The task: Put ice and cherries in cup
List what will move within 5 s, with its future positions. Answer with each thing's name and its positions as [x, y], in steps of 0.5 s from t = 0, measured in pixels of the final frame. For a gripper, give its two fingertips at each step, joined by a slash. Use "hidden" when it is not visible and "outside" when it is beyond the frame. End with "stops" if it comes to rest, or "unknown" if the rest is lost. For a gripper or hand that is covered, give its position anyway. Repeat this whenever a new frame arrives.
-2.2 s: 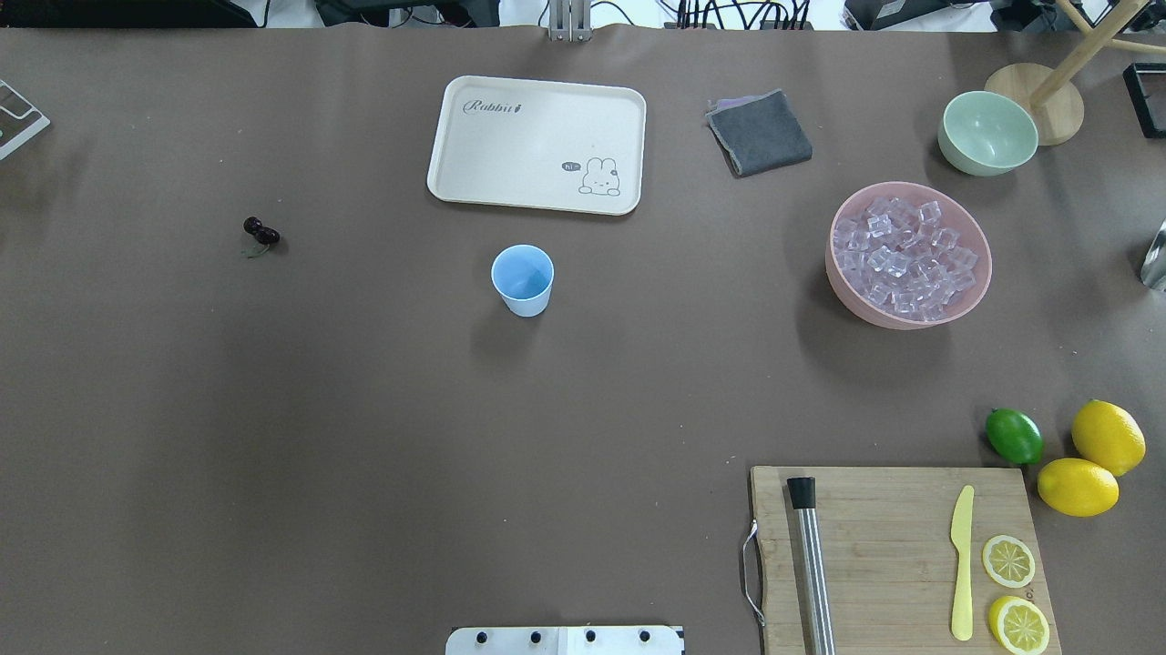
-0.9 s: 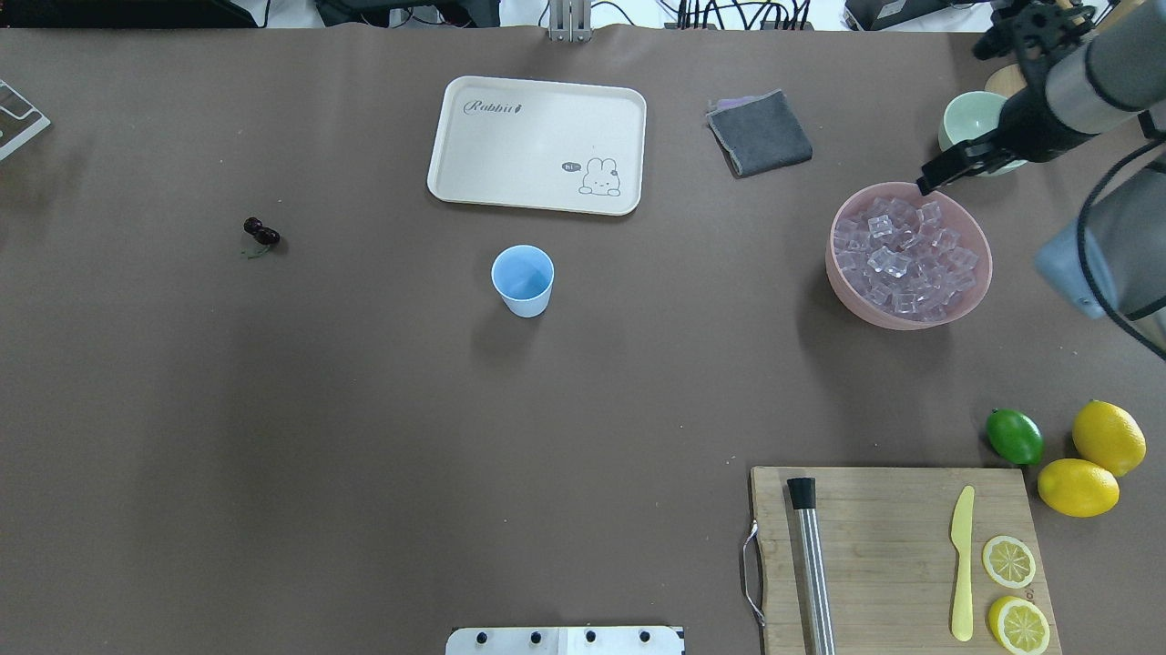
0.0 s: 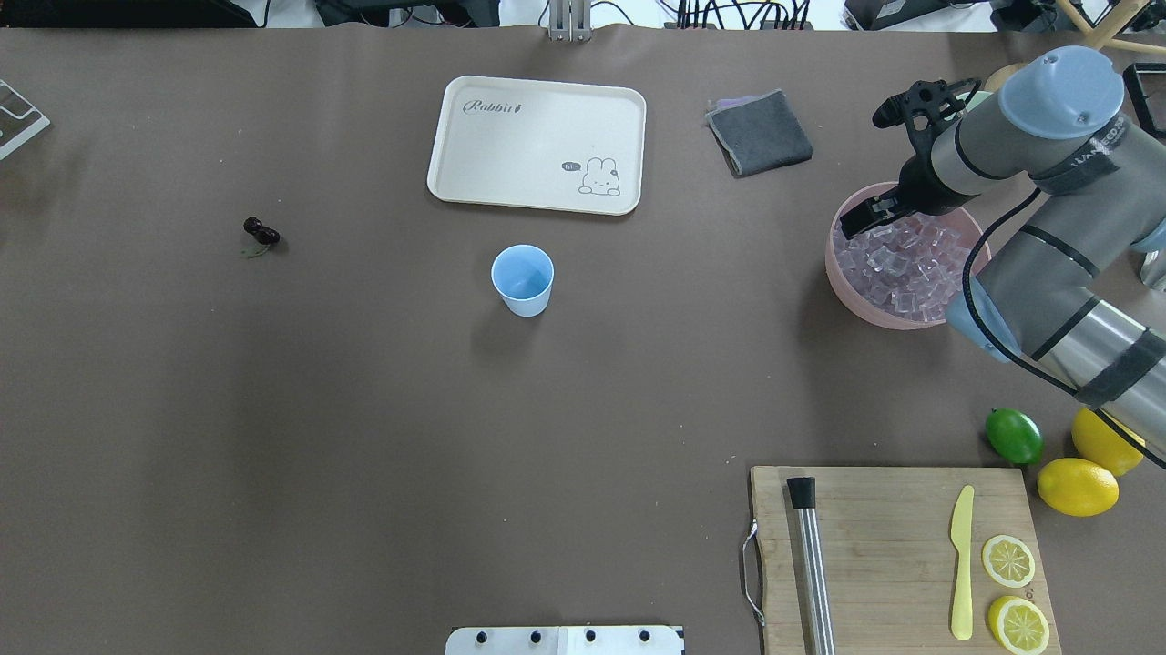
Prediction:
clear ice cube: [887, 264] [887, 264] [887, 264] [887, 264] [887, 264] [887, 264] [887, 264] [887, 264] [887, 264] [886, 262] [875, 244]
robot's right gripper: [846, 233]/[900, 212] [852, 236]/[899, 218] [869, 236]/[886, 229] [879, 234]/[882, 233] [872, 242]/[899, 232] [859, 253]/[914, 231] [863, 268]/[918, 246] [874, 276]/[922, 256] [880, 272]/[908, 260] [880, 267]/[898, 259] [858, 242]/[878, 234]

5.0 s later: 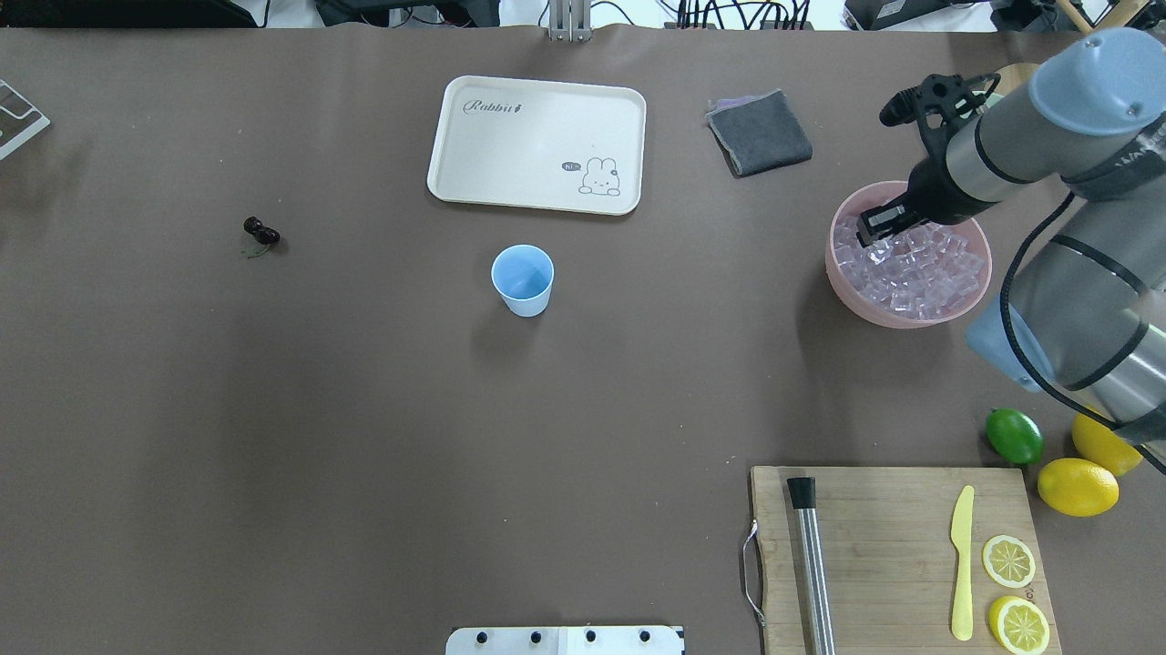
clear ice cube: [874, 244] [679, 240] [556, 266] [523, 267] [518, 265] [522, 276] [525, 286] stops
robot's right gripper: [857, 241]/[877, 234] [662, 235]/[687, 232] [535, 262]/[560, 261] [511, 256]/[536, 256] [505, 253]/[530, 253] [504, 251]/[530, 250] [503, 238]/[574, 238] [735, 214]/[800, 198] [872, 232]/[930, 206] [871, 244]/[923, 218] [868, 258]/[915, 234]

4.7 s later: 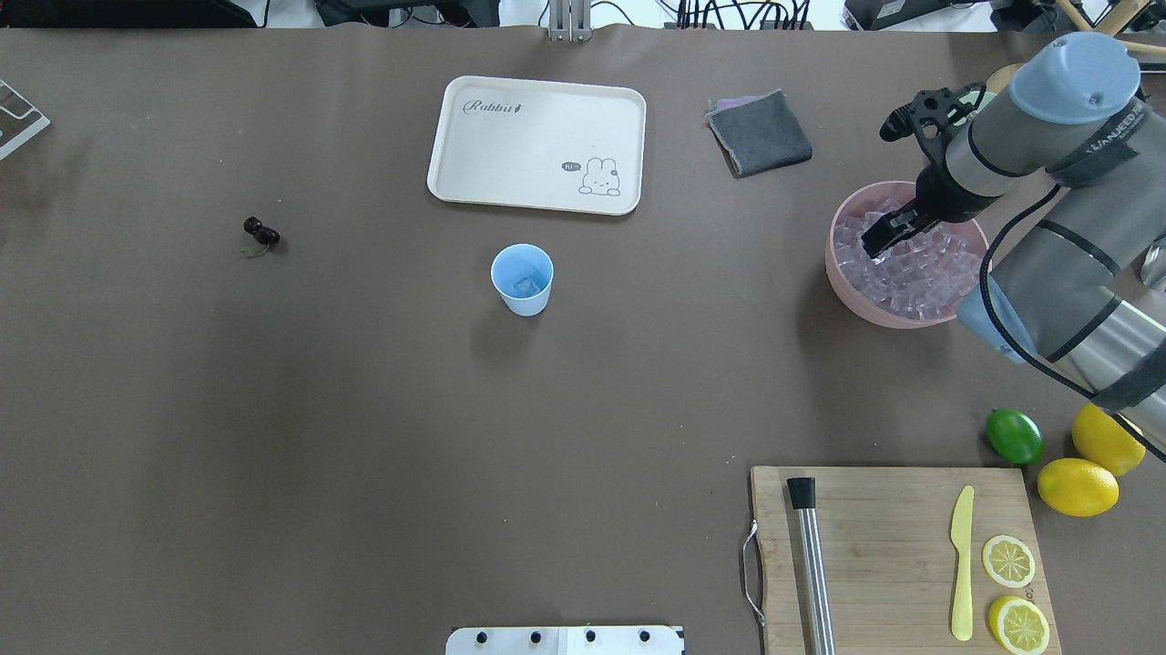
clear ice cube: [878, 253] [877, 252] [864, 245] [799, 210] [600, 202] [530, 242] [529, 269] [528, 282] stops
robot's right gripper: [869, 252]/[917, 228] [866, 259]/[909, 237] [863, 249]/[878, 242] [786, 210]/[802, 205] [571, 198]/[590, 197] [517, 242]/[536, 241] [504, 263]/[533, 262] [586, 189]/[657, 190] [785, 223]/[853, 217] [872, 288]/[940, 280] [873, 299]/[938, 290]

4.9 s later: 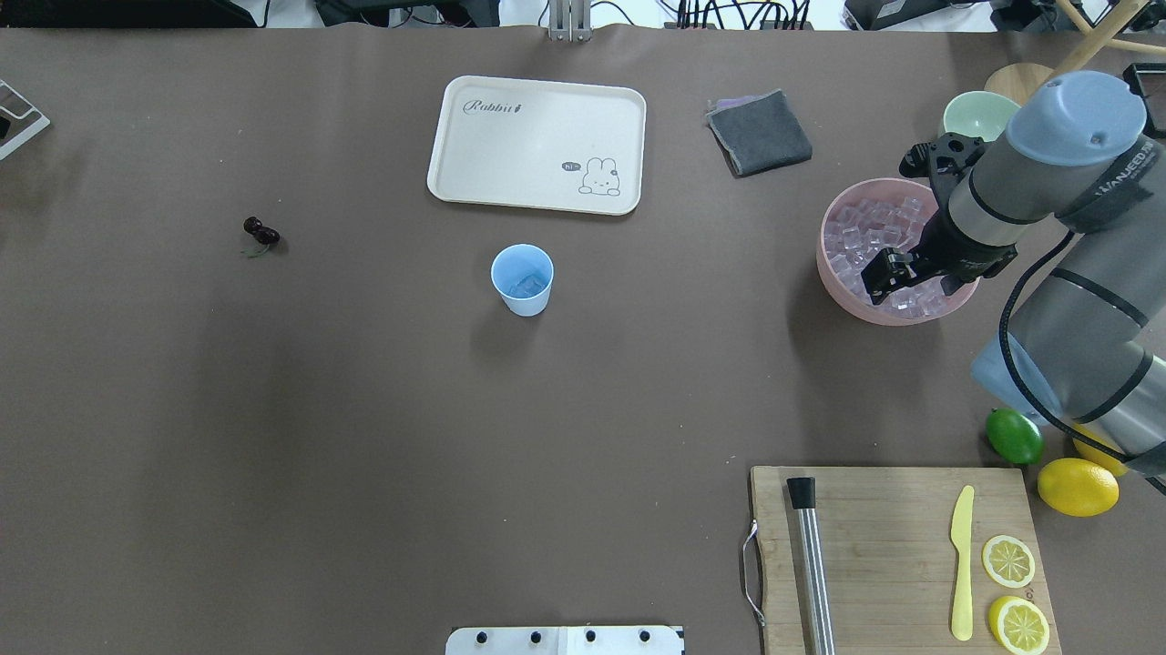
clear ice cube: [902, 287] [902, 287] [902, 287] [902, 287] [902, 287] [902, 287] [903, 287] [905, 287] [907, 287] [827, 238] [642, 238]
robot's right gripper: [874, 298]/[940, 289] [872, 299]/[934, 290] [863, 291]/[924, 281] [865, 291]/[923, 282] [874, 292]/[922, 284] [879, 293]/[921, 286] [887, 291]/[916, 286] [893, 289]/[910, 286] [892, 286]/[910, 283] [810, 235]/[829, 232] [602, 217]/[623, 218]

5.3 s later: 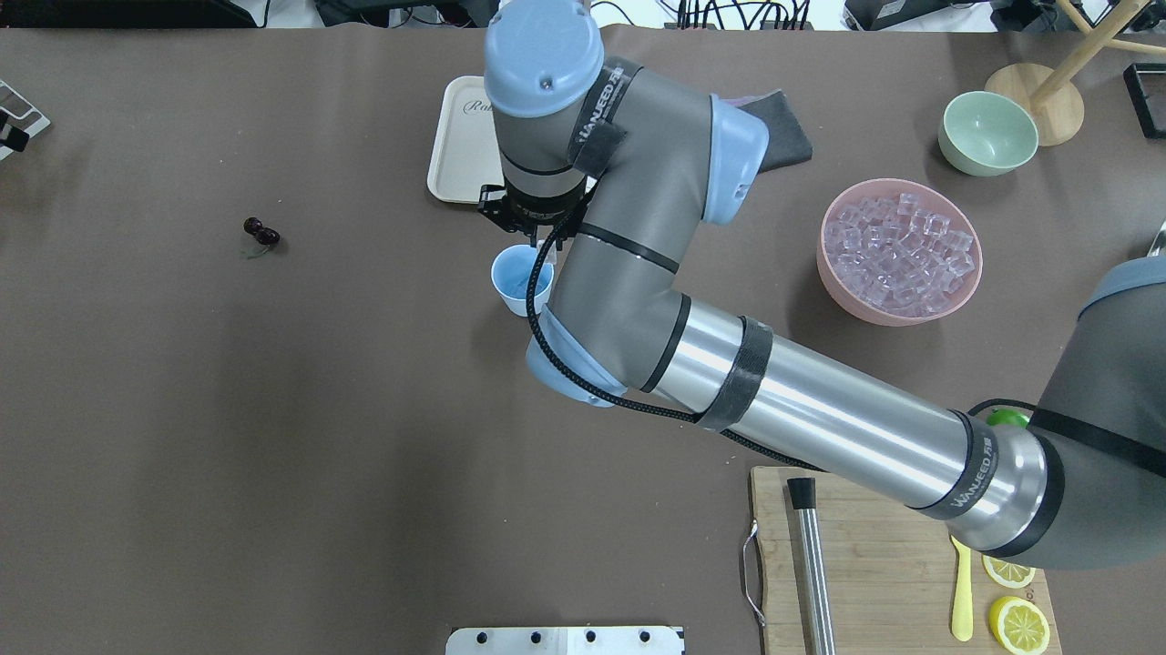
clear ice cube: [541, 238] [524, 251] [523, 257] [524, 264] [523, 280] stops
robot's left gripper: outside/[19, 141] outside/[55, 158] outside/[54, 166] outside/[55, 167] [5, 133]/[66, 156] [108, 147]/[166, 169] [186, 172]/[241, 192] [211, 192]/[265, 212] [229, 205]/[282, 226] [237, 216]/[284, 234] [255, 224]/[276, 231]
robot's right gripper: [540, 238]/[559, 240] [517, 248]/[536, 250] [515, 250]/[533, 252] [525, 258]/[545, 260] [500, 259]/[555, 264] [621, 223]/[692, 227] [918, 233]/[988, 224] outside outside outside outside

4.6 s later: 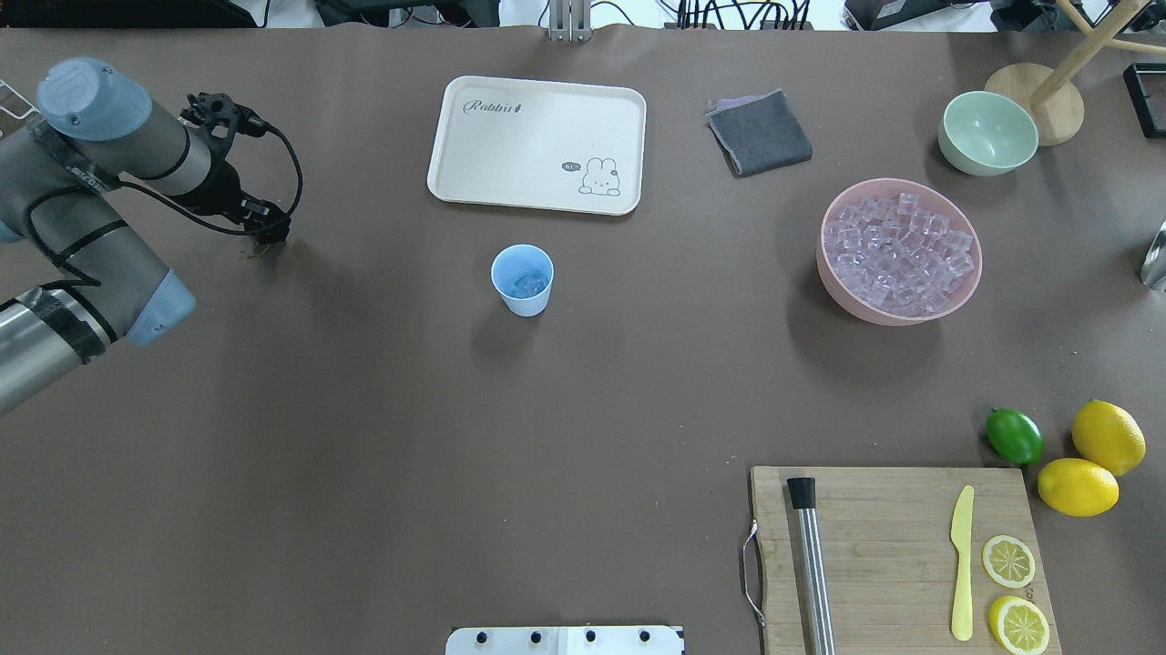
pair of dark cherries: [260, 233] [258, 258] [257, 273] [257, 273] [257, 273] [255, 276] [255, 280] [275, 271] [371, 264] [489, 270] [521, 283]
robot's left gripper: [239, 217]/[283, 234] [262, 225]/[274, 229] [283, 213]/[284, 213] [244, 225]/[279, 233] [218, 250]/[266, 258] [233, 268]/[278, 273] [246, 273]/[269, 276] [272, 260]/[281, 261] [394, 223]/[404, 222] [498, 255]/[508, 253] [517, 274]/[529, 272]

